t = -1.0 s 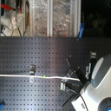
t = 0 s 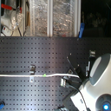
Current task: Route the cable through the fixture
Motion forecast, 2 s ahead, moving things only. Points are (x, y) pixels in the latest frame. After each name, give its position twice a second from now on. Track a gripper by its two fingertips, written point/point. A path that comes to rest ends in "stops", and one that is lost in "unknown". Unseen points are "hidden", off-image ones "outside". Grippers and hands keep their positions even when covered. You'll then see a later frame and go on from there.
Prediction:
white cable with green tape: (43, 76) (39, 74) (36, 73) (34, 73) (33, 73)
robot's right gripper: (80, 81)/(81, 80) (75, 77)/(76, 77) (70, 73)/(70, 72) (67, 72)/(67, 71) (60, 71)/(61, 70)

